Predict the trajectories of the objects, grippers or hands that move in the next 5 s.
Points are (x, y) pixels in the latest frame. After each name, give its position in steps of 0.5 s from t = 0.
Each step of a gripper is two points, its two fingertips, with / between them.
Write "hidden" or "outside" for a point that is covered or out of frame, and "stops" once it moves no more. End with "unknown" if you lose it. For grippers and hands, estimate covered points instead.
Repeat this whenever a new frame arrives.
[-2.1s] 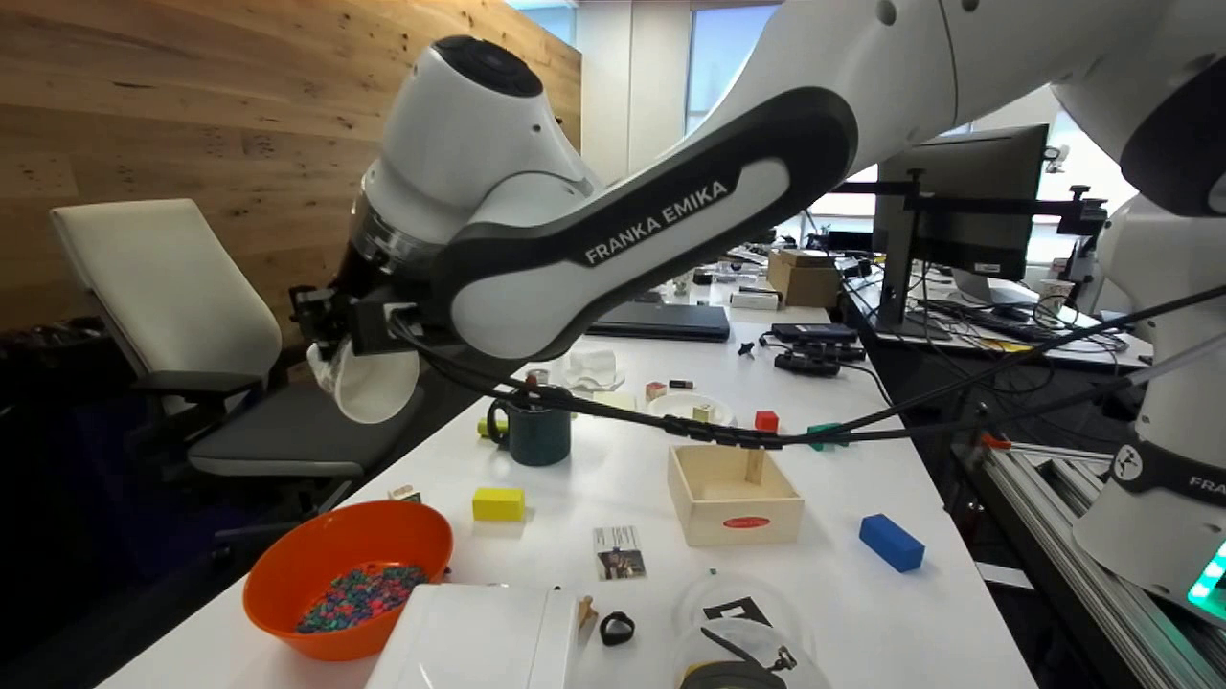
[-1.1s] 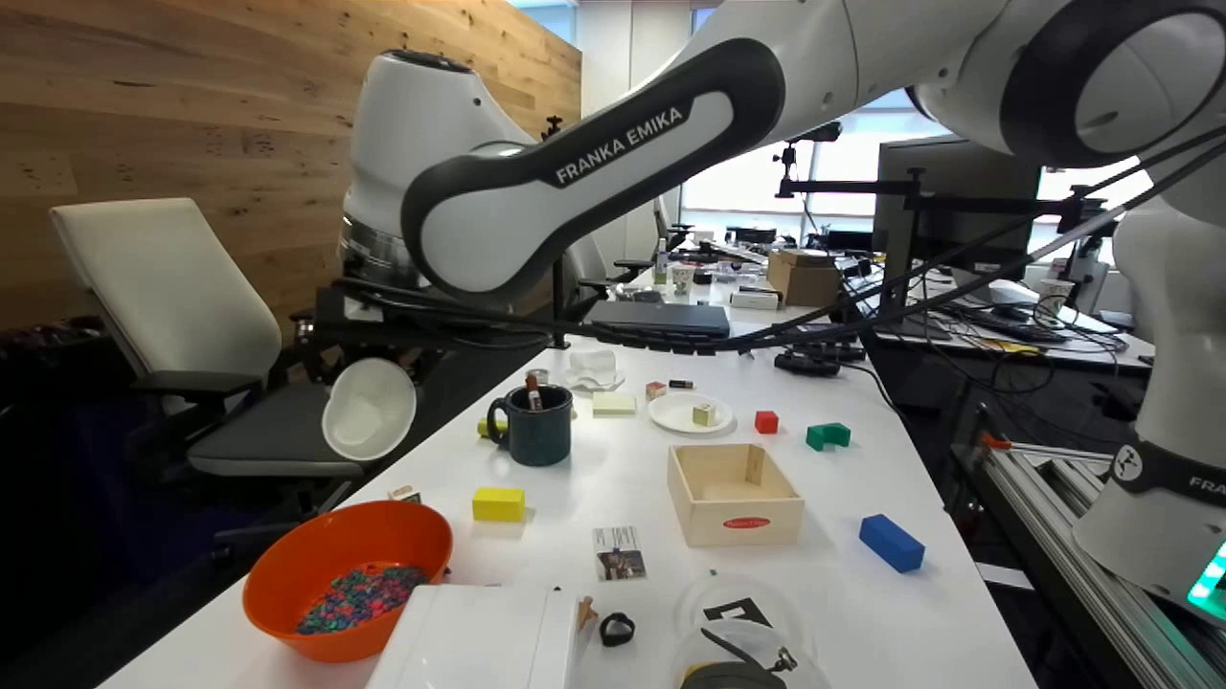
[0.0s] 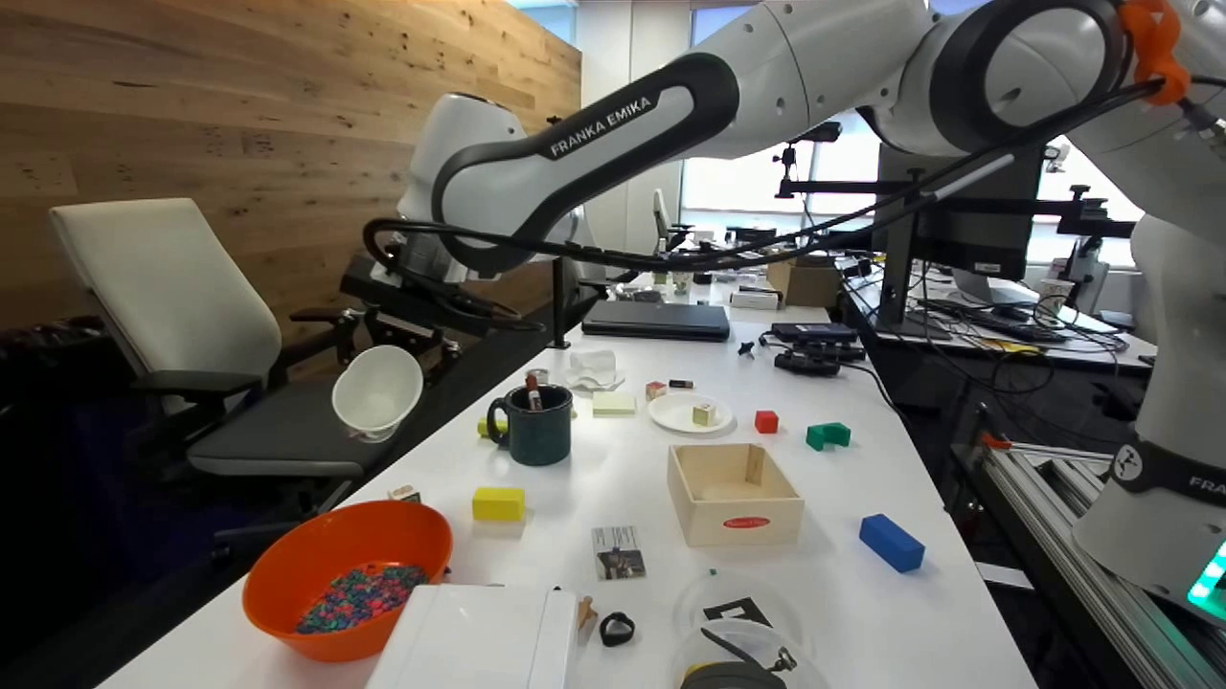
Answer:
patterned paper cup: (377, 394) (386, 414) (390, 406) (394, 395) (400, 383) (434, 405) (465, 425) (473, 430) (478, 441) (504, 465) (529, 489)
gripper: (398, 409)/(361, 400) (408, 432)/(374, 421) (398, 437)/(365, 422) (402, 432)/(370, 417) (421, 408)/(391, 393) (467, 420)/(437, 411) (491, 453)/(459, 446) (498, 457)/(465, 451) (500, 468)/(466, 462) (515, 497)/(480, 493) (543, 515)/(508, 513)

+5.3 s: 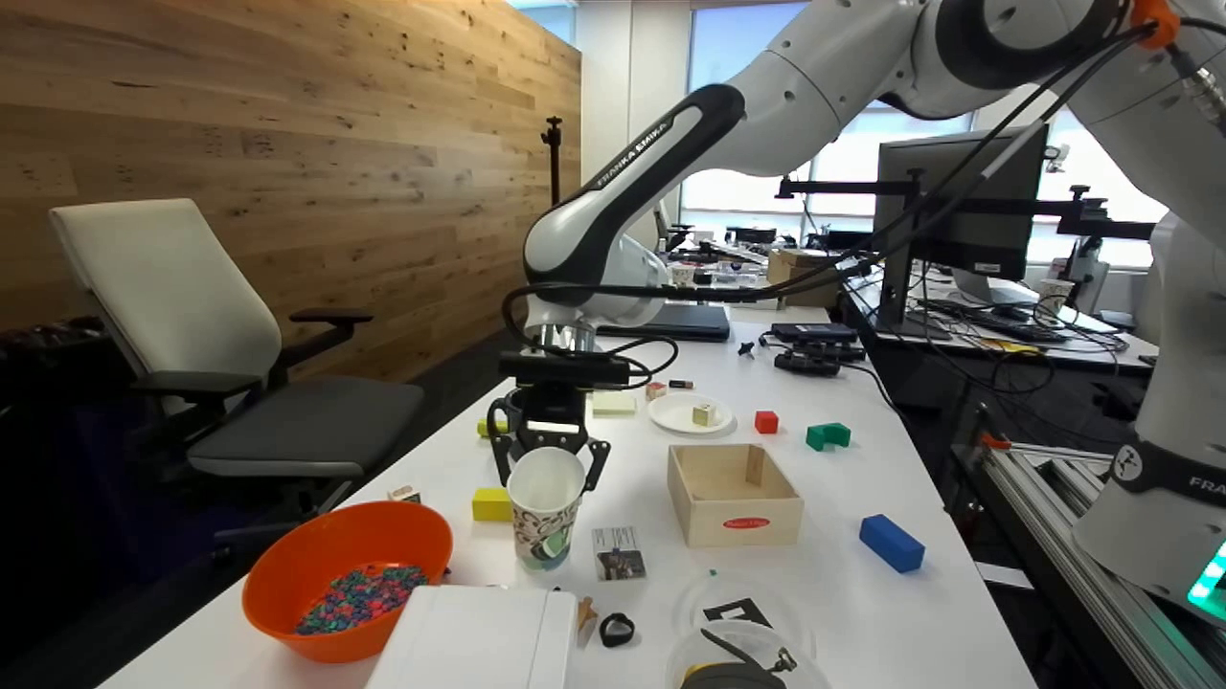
patterned paper cup: (546, 505) (563, 518) (569, 519) (575, 520) (580, 521) (584, 522) (571, 521) stops
gripper: (567, 529)/(531, 528) (585, 545)/(548, 543) (589, 545)/(552, 541) (602, 547)/(565, 544) (618, 555)/(580, 553) (601, 550)/(564, 547) (596, 545)/(550, 541) (613, 541)/(543, 534) (614, 541)/(542, 533) (598, 522)/(527, 512) (563, 451)/(494, 437)

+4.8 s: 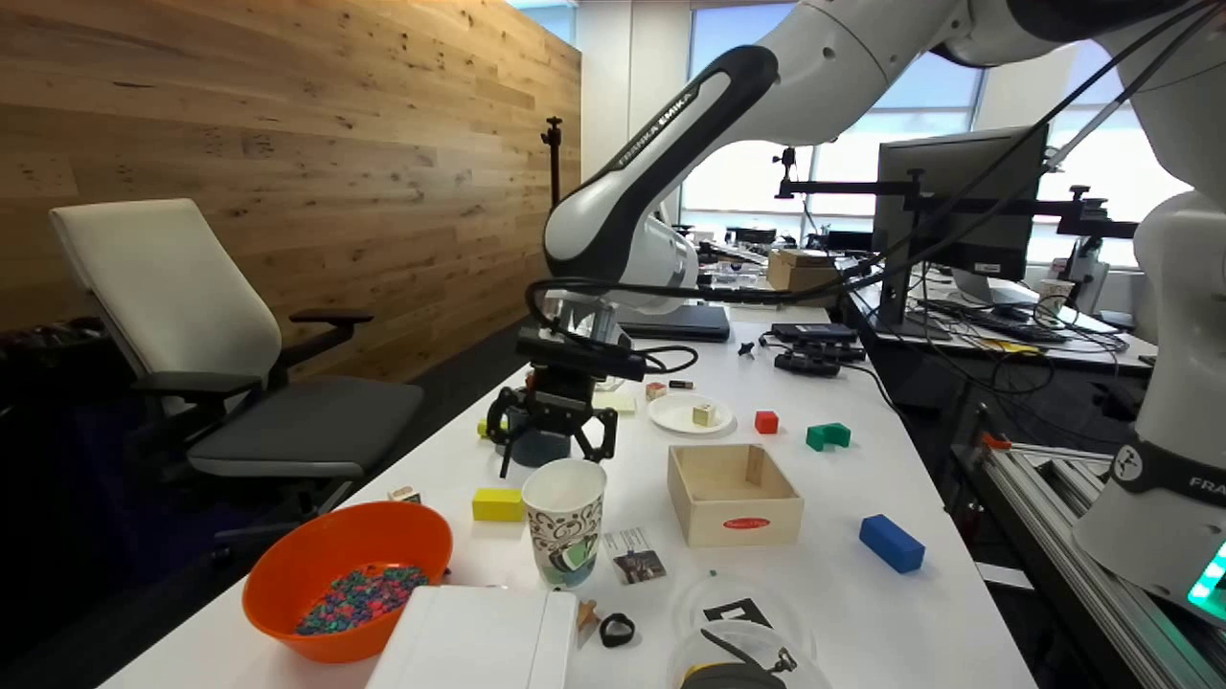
gripper: (579, 489)/(509, 477) (569, 404)/(501, 395) (656, 412)/(596, 430) (713, 421)/(677, 453) (721, 427)/(712, 463) (714, 423)/(709, 461) (671, 445)/(664, 493) (662, 388)/(637, 429) (677, 331)/(650, 361) (682, 329)/(671, 351) (687, 330)/(680, 347)

